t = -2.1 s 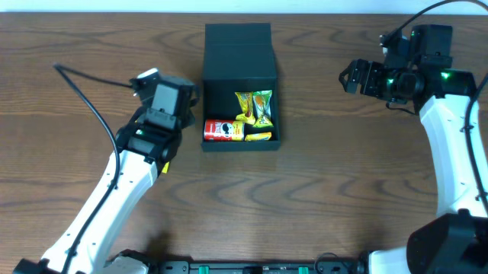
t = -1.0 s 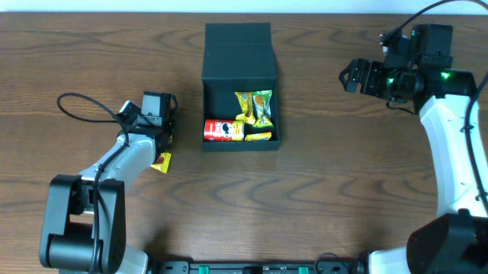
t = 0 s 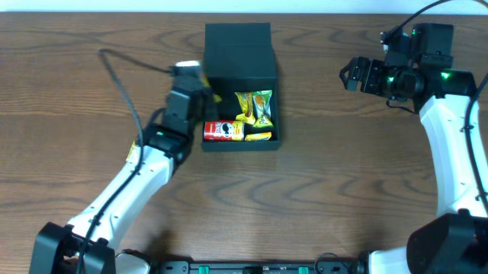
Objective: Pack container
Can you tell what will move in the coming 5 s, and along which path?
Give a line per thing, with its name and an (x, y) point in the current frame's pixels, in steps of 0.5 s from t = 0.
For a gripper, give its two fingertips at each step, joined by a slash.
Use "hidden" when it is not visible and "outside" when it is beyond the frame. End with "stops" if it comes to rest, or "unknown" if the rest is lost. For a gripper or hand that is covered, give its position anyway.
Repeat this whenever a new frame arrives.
yellow-orange candy packet: (209, 90) hidden hidden (219, 107) stops
robot's left gripper: (207, 82)/(208, 82) (233, 93)/(234, 94) (227, 96)/(228, 96) (198, 105)/(205, 104) (166, 147)/(180, 137) (146, 158)/(158, 145) (154, 152)/(164, 141) (160, 148)/(161, 147) (159, 145)/(167, 132) (142, 142)/(147, 125) (137, 143)/(143, 127)

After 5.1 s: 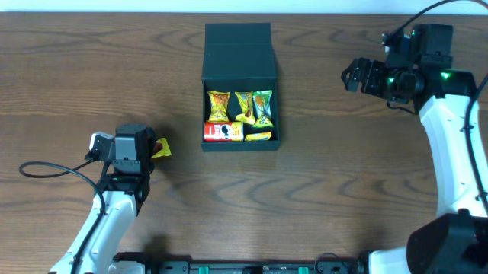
yellow and brown snack packet: (151, 151) (151, 151) (148, 153) (146, 155) (146, 154) (146, 152) (170, 107) (195, 104) (210, 101) hidden (222, 99)
robot's left gripper: (137, 141)/(142, 125) (141, 144)/(148, 125) (141, 151)/(151, 132) (143, 159)/(153, 141) (146, 155)/(153, 142) (152, 144)/(153, 143) (175, 107)/(176, 107) (214, 110)/(214, 110) (224, 97)/(225, 97) (240, 89)/(240, 90) (226, 89)/(226, 90)
robot's right gripper: (343, 74)/(378, 83) (337, 75)/(371, 83) (334, 73)/(368, 80) (334, 72)/(368, 79) (334, 72)/(368, 79) (334, 72)/(368, 79) (334, 72)/(368, 79) (335, 72)/(371, 80) (337, 76)/(373, 84) stops

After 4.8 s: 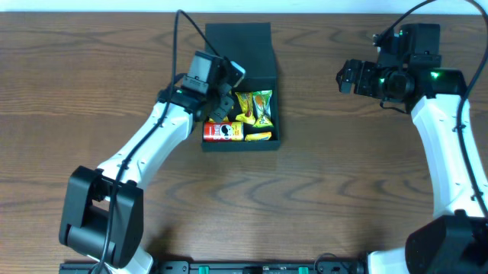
yellow and brown snack packet: (223, 97) (223, 100) (228, 101) (234, 103) (237, 104) (236, 105) (235, 105) (233, 105) stops
robot's left gripper: (230, 89)/(230, 90) (229, 92)/(230, 92) (234, 92)/(234, 93) (241, 96)/(241, 97) (242, 97)/(242, 97) (241, 101)/(241, 101) (245, 103)/(245, 103) (237, 104)/(237, 105) (235, 96)/(255, 116) (236, 97)/(255, 115) (245, 95)/(263, 108)

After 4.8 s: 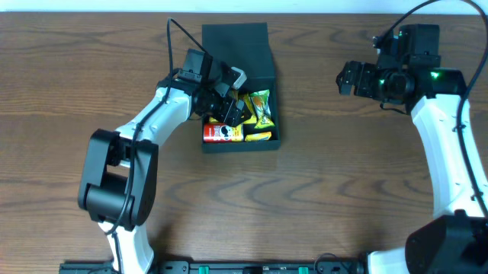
dark green box with hinged lid: (239, 88) (239, 88) (239, 88) (239, 88) (239, 88) (239, 88) (239, 88) (239, 82) (239, 76) stops
robot's left gripper: (238, 97)/(256, 110) (252, 100)/(263, 108) (225, 93)/(226, 93) (214, 90)/(214, 90) (213, 72)/(213, 72) (180, 64)/(181, 64) (200, 71)/(200, 71) (208, 60)/(208, 60) (205, 54)/(205, 54) (205, 59)/(206, 59) (204, 52)/(204, 52)
robot's right gripper: (338, 78)/(374, 86) (338, 78)/(374, 86) (338, 76)/(374, 83) (338, 76)/(374, 83) (355, 66)/(358, 67) (310, 66)/(310, 66) (278, 71)/(278, 71) (269, 71)/(269, 71) (268, 64)/(268, 64) (270, 65)/(270, 65) (271, 55)/(271, 55)

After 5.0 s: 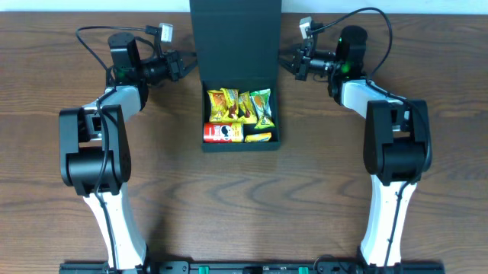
dark green box with hinged lid: (239, 73) (240, 103) (240, 115) stops
robot's left gripper: (204, 52)/(204, 52) (208, 58)/(208, 58) (196, 54)/(197, 54) (166, 62)/(166, 62) (169, 64)/(170, 64) (169, 119)/(170, 119) (160, 123)/(200, 135) (160, 152)/(198, 161) (128, 143)/(171, 152) (121, 150)/(163, 155) (121, 149)/(163, 155)
robot's right gripper: (271, 55)/(271, 55) (270, 60)/(270, 60) (282, 47)/(282, 47) (311, 65)/(311, 65) (306, 58)/(306, 58) (325, 106)/(325, 106) (320, 152)/(359, 149) stops

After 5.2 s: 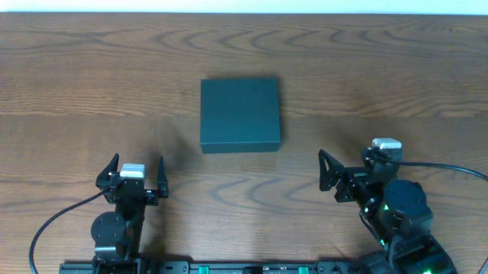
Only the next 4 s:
robot's right gripper: (321, 152)/(360, 150) (328, 157)/(368, 157) (363, 152)/(410, 157) (348, 156)/(389, 159) stops

